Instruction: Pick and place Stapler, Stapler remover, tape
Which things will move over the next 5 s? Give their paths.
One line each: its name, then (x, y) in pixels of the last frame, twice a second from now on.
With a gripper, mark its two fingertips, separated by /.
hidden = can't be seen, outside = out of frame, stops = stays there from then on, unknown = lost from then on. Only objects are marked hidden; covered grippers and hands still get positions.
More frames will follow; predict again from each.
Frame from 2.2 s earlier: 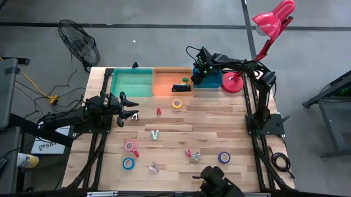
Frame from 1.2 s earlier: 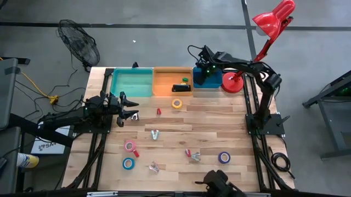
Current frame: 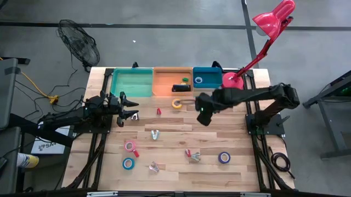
robot's right gripper: (205, 112)/(208, 107) (212, 137)/(217, 133) (222, 153)/(227, 149) (226, 156)/(231, 153) (226, 157)/(232, 154) (227, 157)/(230, 155) (228, 157)/(229, 156) (223, 152)/(224, 152) (212, 127)/(212, 126) (208, 101)/(208, 100) (211, 76)/(212, 76)

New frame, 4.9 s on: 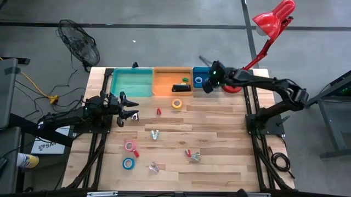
robot's right gripper: (210, 80)/(211, 80) (214, 72)/(214, 71) (210, 73)/(211, 73) (210, 78)/(211, 78) (210, 80)/(212, 79) (208, 79)/(211, 76) (198, 79)/(201, 76) (185, 96)/(186, 91) (178, 106)/(178, 101) (177, 108)/(177, 103) (178, 111)/(177, 106)

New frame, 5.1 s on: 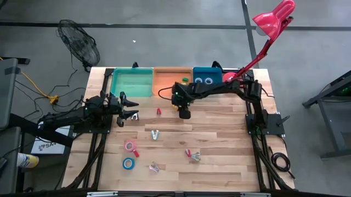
yellow tape roll: (177, 103) hidden hidden hidden hidden hidden (210, 78) (210, 79) hidden hidden (210, 79)
robot's right gripper: (178, 111)/(178, 106) (179, 110)/(179, 106) (182, 109)/(182, 108) (197, 96)/(198, 95) (204, 77)/(204, 76) (207, 74)/(207, 73) (206, 79)/(207, 78) (206, 80)/(207, 79) (206, 80)/(209, 77) (206, 82)/(208, 78) (205, 110)/(206, 104)

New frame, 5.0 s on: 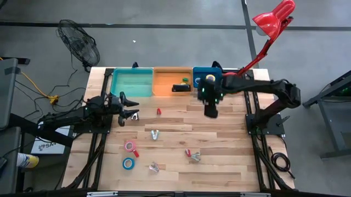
robot's right gripper: (205, 110)/(206, 104) (197, 139)/(196, 133) (193, 156)/(192, 146) (195, 160)/(196, 150) (197, 161)/(197, 152) (199, 161)/(198, 151) (200, 161)/(198, 151) (200, 159)/(198, 152) (199, 157)/(198, 154) (203, 152)/(203, 149) (192, 129)/(192, 126)

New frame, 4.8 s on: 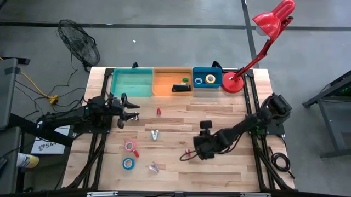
pale green staple remover: hidden (177, 119) (167, 111) (163, 107) stops
robot's left gripper: (140, 108)/(140, 114) (142, 105)/(142, 111) (145, 105)/(145, 112) (149, 101)/(150, 111) (158, 100)/(158, 110) (163, 101)/(164, 110) (164, 104)/(164, 112) (164, 104)/(164, 110) stops
robot's right gripper: (199, 138)/(199, 135) (179, 121)/(179, 118) (170, 112)/(170, 109) (166, 108)/(166, 105) stops

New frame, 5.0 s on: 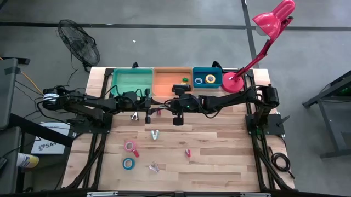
pale green staple remover: (163, 106) (163, 107) hidden hidden hidden hidden hidden hidden hidden hidden (137, 84)
robot's left gripper: (164, 105)/(164, 108) (164, 106)/(164, 109) (162, 101)/(163, 104) (153, 89)/(155, 91) (143, 81)/(145, 83) (136, 79)/(139, 80) (136, 80)/(140, 82) (135, 79)/(141, 82) (137, 78)/(142, 80) (136, 78)/(141, 81) (132, 82)/(136, 86)
robot's right gripper: (166, 108)/(166, 105) (166, 111)/(166, 104) (170, 110)/(171, 103) (177, 108)/(179, 102) (177, 108)/(179, 102) (177, 108)/(179, 102) (177, 109)/(178, 102) (177, 110)/(178, 103) (177, 110)/(178, 103) (176, 112)/(178, 105) (177, 114)/(178, 107)

